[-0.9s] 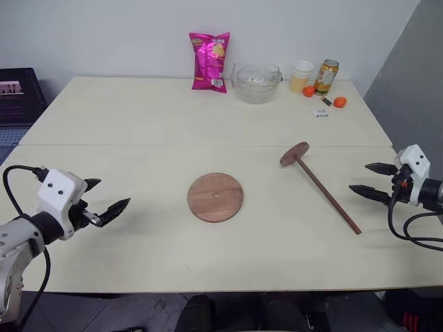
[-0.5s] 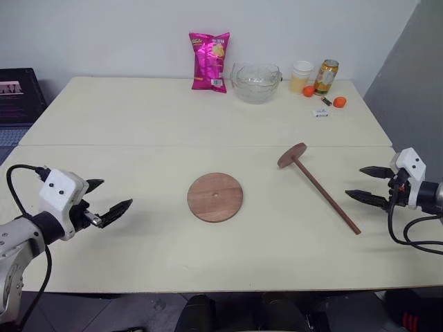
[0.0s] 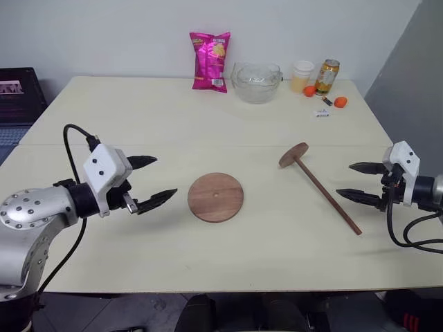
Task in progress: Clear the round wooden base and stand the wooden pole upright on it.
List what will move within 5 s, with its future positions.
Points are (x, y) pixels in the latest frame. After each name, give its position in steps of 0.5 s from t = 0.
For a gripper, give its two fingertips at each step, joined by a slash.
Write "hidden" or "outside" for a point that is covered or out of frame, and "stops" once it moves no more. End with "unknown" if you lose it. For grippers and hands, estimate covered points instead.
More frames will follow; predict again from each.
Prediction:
wooden pole with round disc top: (320, 187) (321, 187) (321, 186) (322, 185) (309, 175) (256, 138) (215, 125) (205, 132) (202, 132) (201, 137) (200, 141)
left gripper: (157, 159)/(177, 189) (201, 176)/(213, 210) (203, 178)/(215, 211) (205, 180)/(218, 212) (201, 181)/(214, 214) (173, 186)/(189, 216) (157, 188)/(175, 217) (158, 189)/(175, 218) (162, 190)/(178, 219) (168, 190)/(182, 219) (172, 190)/(185, 220)
right gripper: (349, 166)/(336, 190) (329, 173)/(314, 193) (326, 176)/(314, 192) (323, 179)/(315, 190) (307, 173)/(301, 181) (249, 148)/(244, 155) (205, 141)/(201, 147) (197, 148)/(193, 155) (194, 149)/(191, 155) (195, 153)/(192, 159) (196, 155)/(193, 162)

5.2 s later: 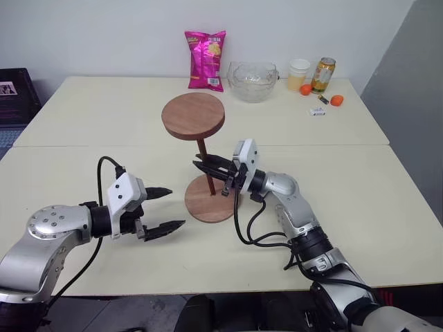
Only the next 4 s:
wooden pole with round disc top: (200, 142) (197, 145) (197, 146) (200, 151) (202, 152) (206, 151) (207, 152) (207, 151) (203, 148)
right gripper: (195, 155)/(192, 162) (194, 159)/(191, 165) (194, 160)/(191, 166) (197, 163)/(194, 169) (198, 164)/(195, 170) (201, 163)/(198, 169) (201, 164)/(198, 171) (205, 170)/(201, 179) (218, 185)/(207, 207)

